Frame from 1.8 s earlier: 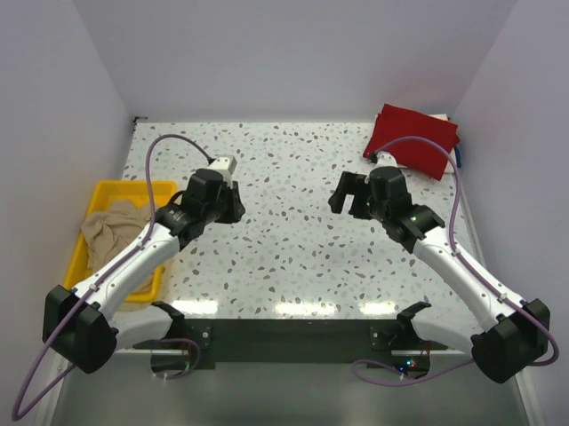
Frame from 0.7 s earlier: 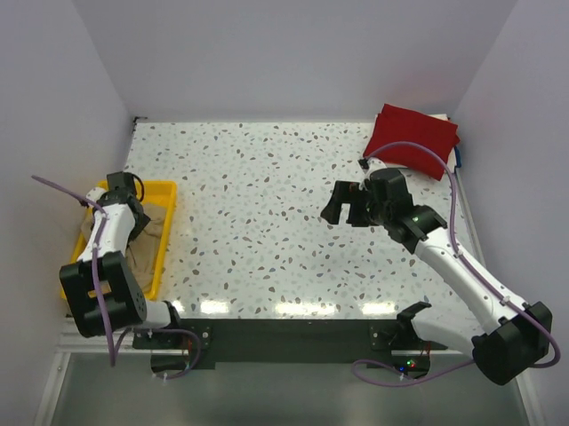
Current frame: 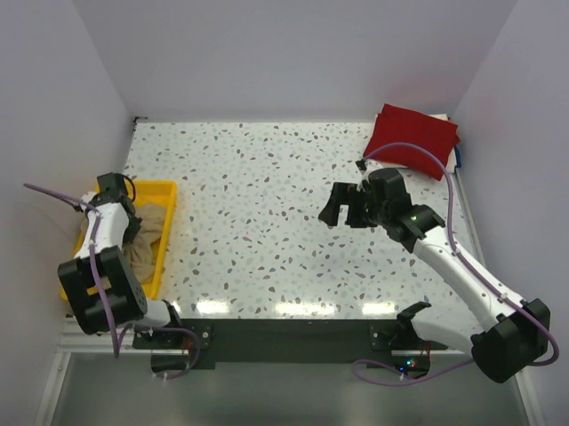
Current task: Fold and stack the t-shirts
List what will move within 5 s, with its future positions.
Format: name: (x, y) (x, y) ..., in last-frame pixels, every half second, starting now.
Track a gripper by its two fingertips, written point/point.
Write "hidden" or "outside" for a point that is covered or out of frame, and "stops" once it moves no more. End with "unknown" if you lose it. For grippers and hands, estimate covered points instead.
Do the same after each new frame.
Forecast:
tan t-shirt: (125, 240) (141, 179) (183, 146) (267, 173) (276, 195) (276, 195) (276, 195) (281, 194) (282, 195) (287, 203) (301, 196)
robot's left gripper: (129, 240)/(129, 240) (98, 150)/(98, 150) (169, 57)/(169, 57) (242, 129)/(251, 126) (219, 216)/(229, 211) (243, 220)/(251, 217) (249, 219)/(255, 217) (249, 201)/(249, 201) (210, 162)/(210, 162) (167, 140)/(167, 140) (203, 96)/(203, 96)
robot's right gripper: (320, 216)/(346, 217) (317, 217)/(343, 218) (319, 208)/(346, 209) (323, 202)/(351, 204) (321, 233)/(346, 236) (323, 231)/(340, 235) (324, 228)/(334, 230) (344, 213)/(344, 213) (380, 169)/(380, 169) (441, 146)/(441, 146) (400, 114)/(400, 114)

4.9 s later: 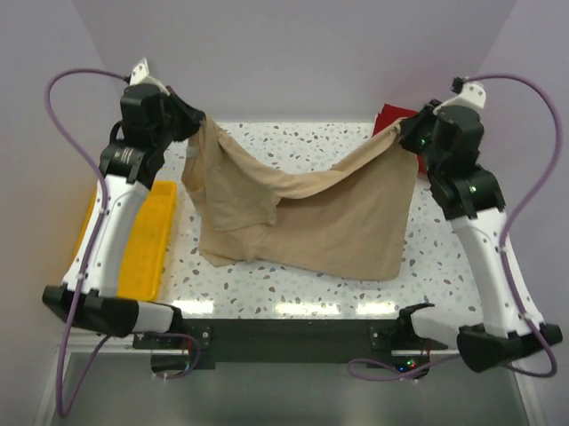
tan t-shirt: (302, 211) (289, 79) (277, 155) (274, 177) (274, 177) (273, 178) (271, 179) (271, 181) (271, 183) (280, 194) (285, 203)
robot's left gripper: (202, 113)/(202, 113) (157, 56)/(157, 56) (198, 193)/(210, 182) (202, 249)/(214, 238) (208, 247)/(218, 240) (213, 239)/(213, 239) (204, 236)/(204, 236) (203, 237)/(203, 237) (200, 237)/(200, 237) (194, 244)/(194, 244) (194, 251)/(194, 251)
robot's right gripper: (406, 120)/(406, 120) (435, 64)/(435, 64) (385, 201)/(400, 209) (379, 209)/(396, 219) (375, 197)/(391, 207) (381, 194)/(396, 206) (385, 195)/(394, 203) (386, 198)/(391, 203) (387, 203)/(387, 203) (405, 217)/(405, 217) (414, 239)/(414, 239)

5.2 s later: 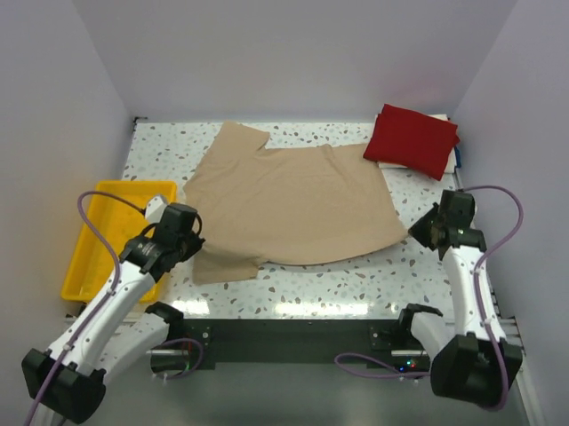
tan t-shirt: (285, 206) (284, 190) (284, 187) (284, 187) (284, 187) (284, 187) (284, 187) (284, 188) (284, 189) (285, 211) (286, 217)
robot's left gripper: (198, 242)/(198, 242) (199, 209)/(199, 209) (197, 199)/(197, 199) (192, 202)/(203, 191) (184, 231)/(194, 220) (187, 235)/(193, 228) (185, 243)/(191, 235) (185, 242)/(189, 238) (185, 238)/(185, 238) (178, 252)/(178, 252) (173, 265)/(185, 250)
robot's right gripper: (411, 232)/(411, 232) (401, 199)/(401, 199) (400, 190)/(400, 190) (390, 181)/(401, 193) (386, 202)/(398, 213) (385, 213)/(397, 223) (383, 217)/(395, 226) (385, 221)/(392, 227) (390, 224)/(390, 224) (402, 241)/(402, 241) (390, 248)/(401, 259)

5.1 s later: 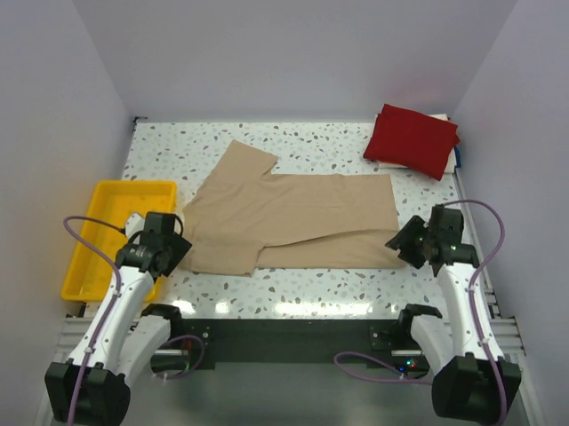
robot's left gripper: (174, 262)/(185, 248) (185, 275)/(196, 262) (190, 274)/(196, 267) (195, 266)/(195, 266) (197, 263)/(197, 263) (198, 236)/(199, 236) (204, 221)/(205, 221) (200, 246)/(210, 239) (211, 252)/(222, 243) (224, 245)/(225, 245) (226, 224)/(226, 224)
robot's right gripper: (387, 244)/(398, 254) (317, 256)/(327, 258) (259, 274)/(270, 273) (245, 277)/(258, 276) (246, 274)/(248, 274) (243, 241)/(243, 241) (248, 214)/(248, 214) (248, 212)/(257, 216) (254, 196)/(264, 199) (264, 198)/(275, 201) (274, 196)/(285, 198)

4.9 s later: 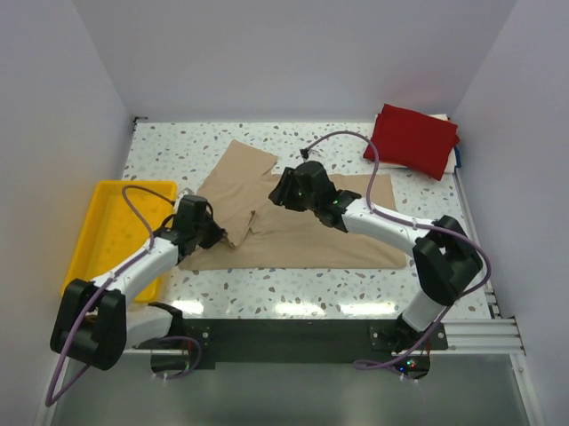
robot's left gripper: (225, 233)/(225, 233) (220, 212)/(220, 212) (218, 206)/(218, 206) (219, 206)/(219, 206) (219, 206)/(219, 206) (219, 206)/(219, 206) (219, 206)/(219, 206) (218, 206)/(218, 206) (218, 200)/(218, 200) (212, 192)/(221, 182) (214, 138)/(226, 131)
robot's right gripper: (270, 196)/(281, 198) (288, 196)/(300, 198) (275, 196)/(287, 196) (249, 206)/(258, 203) (246, 207)/(254, 204) (248, 206)/(254, 204) (251, 210)/(255, 209) (261, 210)/(261, 210) (267, 203)/(267, 203) (272, 192)/(287, 192) (330, 157)/(346, 161)

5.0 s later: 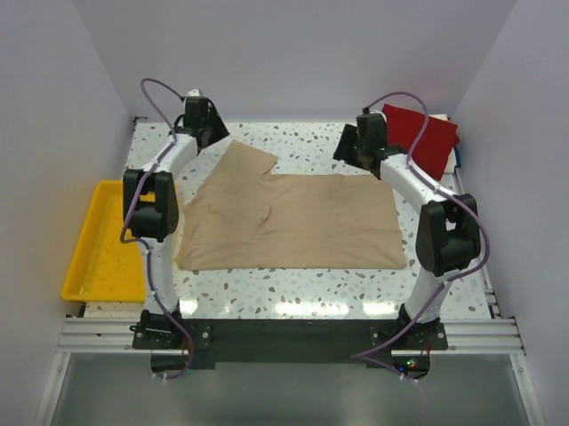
tan t-shirt: (286, 217) (286, 217) (286, 217) (286, 217) (286, 217) (286, 217) (286, 216) (286, 215) (287, 216) (289, 226) (290, 230)
folded dark red t-shirt: (412, 140) (412, 140) (412, 140) (412, 140) (412, 140) (412, 140) (412, 140) (412, 141) (412, 149) (410, 160) (409, 163)
robot's left gripper: (215, 138)/(226, 132) (224, 145)/(237, 143) (233, 143)/(235, 143) (236, 145)/(236, 145) (237, 140)/(237, 140) (236, 139)/(236, 139) (232, 127)/(232, 127) (222, 124)/(222, 124) (210, 138)/(210, 138) (199, 171)/(199, 171) (204, 180)/(204, 180)
robot's right gripper: (334, 155)/(350, 160) (353, 162)/(368, 168) (370, 164)/(384, 171) (381, 174)/(393, 181) (385, 172)/(391, 176) (388, 173)/(388, 173) (390, 173)/(390, 173) (398, 168)/(398, 168) (403, 175)/(403, 175) (404, 193)/(404, 193) (399, 183)/(399, 183)

